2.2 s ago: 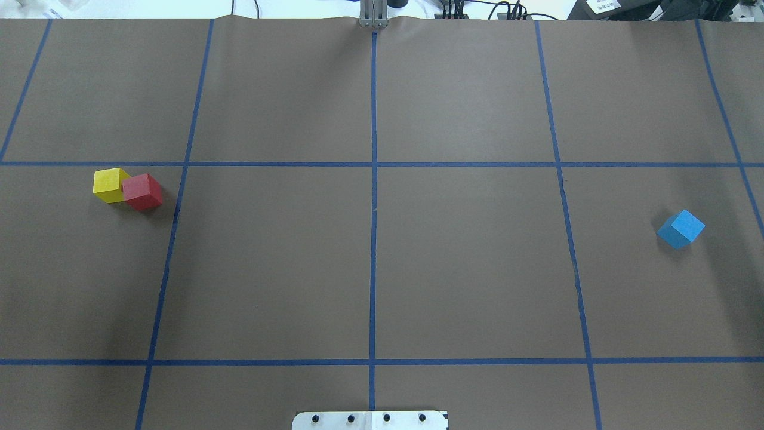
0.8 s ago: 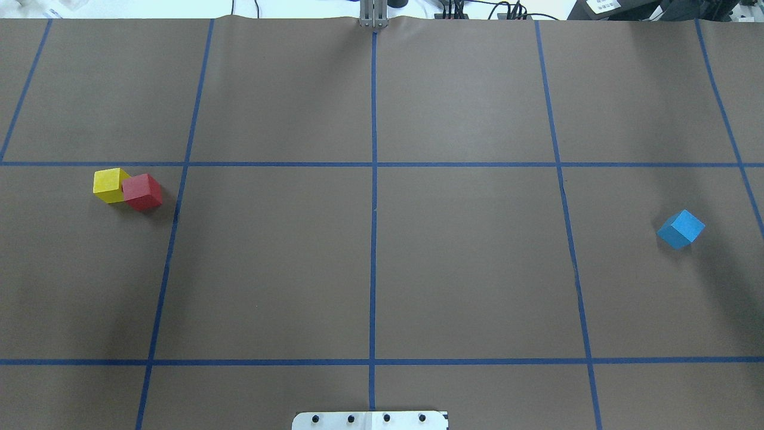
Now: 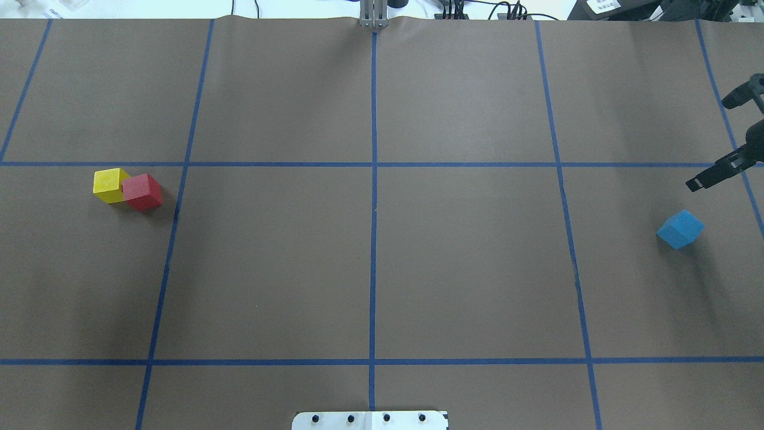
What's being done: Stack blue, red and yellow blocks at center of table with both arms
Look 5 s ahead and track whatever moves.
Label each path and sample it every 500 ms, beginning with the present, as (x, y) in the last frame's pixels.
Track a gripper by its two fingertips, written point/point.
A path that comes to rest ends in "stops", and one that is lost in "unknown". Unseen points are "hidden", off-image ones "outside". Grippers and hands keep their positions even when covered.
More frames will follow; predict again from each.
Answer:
blue block: (680, 229) (680, 229) (678, 229) (675, 225) (667, 212) (643, 174) (542, 172) (432, 175) (372, 181) (372, 190) (372, 195)
robot's right gripper: (681, 201)/(711, 182) (677, 227)/(705, 208) (671, 241)/(699, 221) (668, 237)/(691, 220) (657, 212)/(674, 200) (590, 143)/(612, 135) (455, 144)/(482, 143) (374, 168)/(400, 170) (359, 180)/(385, 181) (362, 190)/(387, 191) (353, 187)/(396, 188)

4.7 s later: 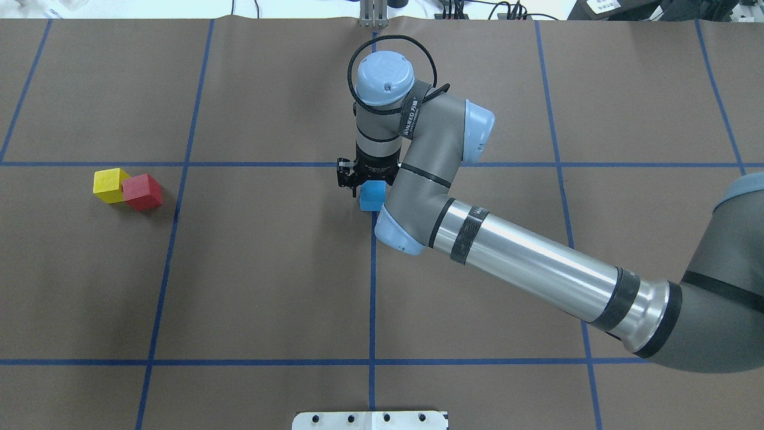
robot's left gripper: outside outside outside (27, 162)/(80, 154) (100, 188)/(146, 175) (120, 195)/(165, 183) (120, 202)/(164, 192) (119, 203)/(163, 195) (123, 201)/(167, 194) stops
robot's right gripper: (360, 194)/(390, 194) (353, 172)/(397, 174) (383, 131)/(428, 137) (437, 113)/(481, 116) (452, 109)/(496, 110) (459, 112)/(503, 113) (463, 115)/(506, 115) stops

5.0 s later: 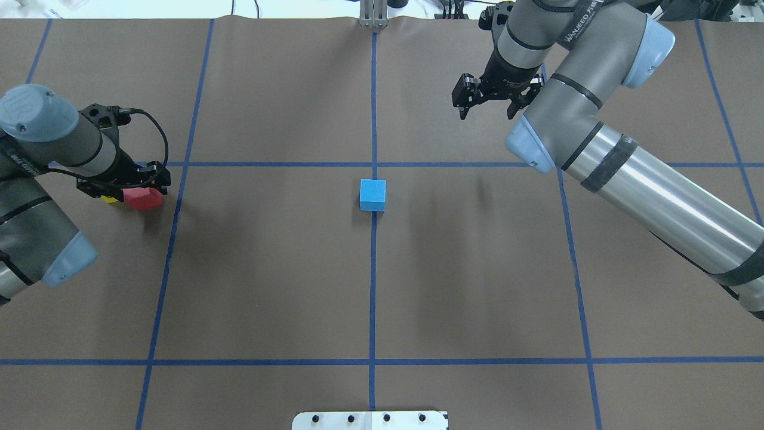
red block: (143, 193) (151, 176) (158, 158) (197, 145) (295, 149) (332, 168) (353, 173) (368, 177) (373, 179) stops
robot's left gripper: (124, 198)/(165, 191) (128, 194)/(159, 189) (123, 173)/(150, 169) (180, 140)/(209, 138) (285, 148)/(313, 149) (320, 165)/(347, 170) (342, 169)/(369, 172) (358, 175)/(384, 178) (361, 177)/(387, 179) (360, 177)/(387, 179) (352, 174)/(396, 178)
robot's right gripper: (464, 116)/(507, 116) (465, 118)/(509, 118) (465, 118)/(508, 117) (466, 113)/(510, 113) (480, 110)/(523, 110) (521, 98)/(565, 101) (580, 93)/(624, 92) (602, 95)/(645, 94) stops

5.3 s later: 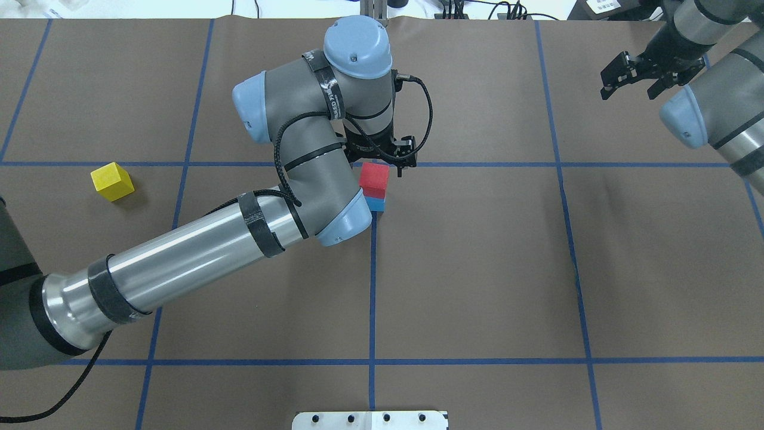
robot's left gripper: (352, 170)/(397, 173) (306, 134)/(357, 134) (136, 118)/(189, 116) (65, 140)/(116, 129) (75, 144)/(118, 127) (79, 157)/(122, 142) (78, 179)/(122, 164) (85, 187)/(129, 173) (91, 193)/(135, 180) (90, 194)/(133, 182) (100, 186)/(125, 179)

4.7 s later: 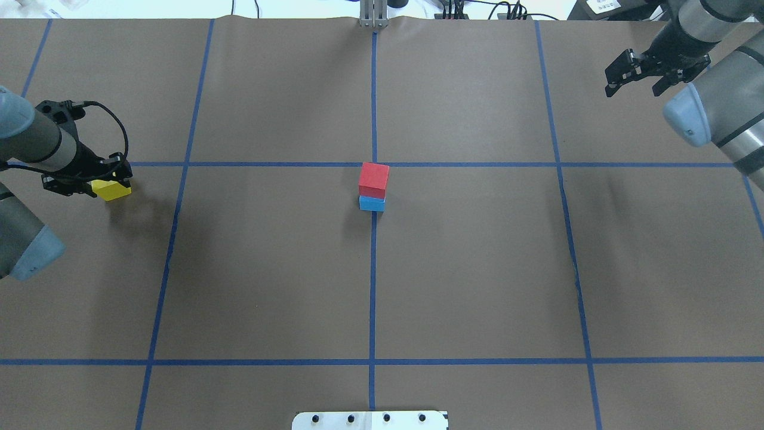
yellow block: (111, 184) (121, 170) (197, 158) (280, 155) (353, 157) (370, 159) (372, 166) stops
robot's left gripper: (94, 193)/(129, 183) (95, 174)/(123, 168) (178, 142)/(208, 141) (298, 167)/(328, 171) (352, 156)/(381, 160) (356, 163)/(384, 168) (358, 171)/(386, 176) stops
robot's right gripper: (609, 94)/(652, 93) (609, 95)/(653, 94) (611, 98)/(655, 97) (618, 99)/(662, 98) (622, 95)/(666, 94) (623, 95)/(667, 94) (624, 96)/(668, 95) stops

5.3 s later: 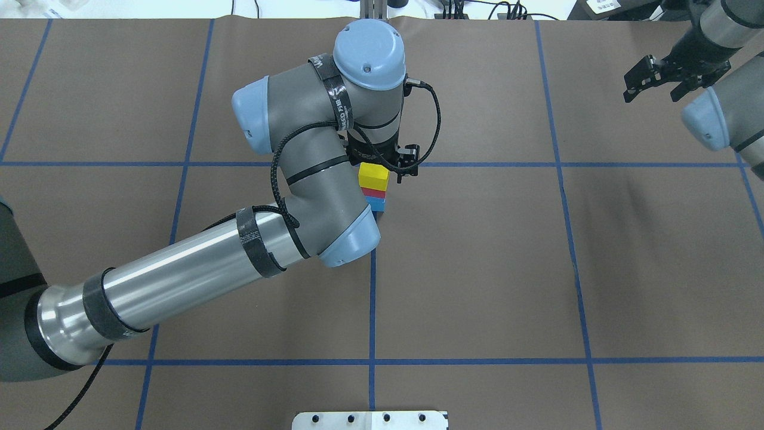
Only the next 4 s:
robot's left gripper: (353, 172)/(396, 179) (343, 150)/(391, 157) (217, 99)/(269, 107) outside/(42, 99) outside outside outside outside outside
robot's right gripper: (627, 99)/(671, 98) (629, 97)/(673, 96) (636, 91)/(681, 90) (664, 95)/(711, 93) (748, 108)/outside outside outside outside outside

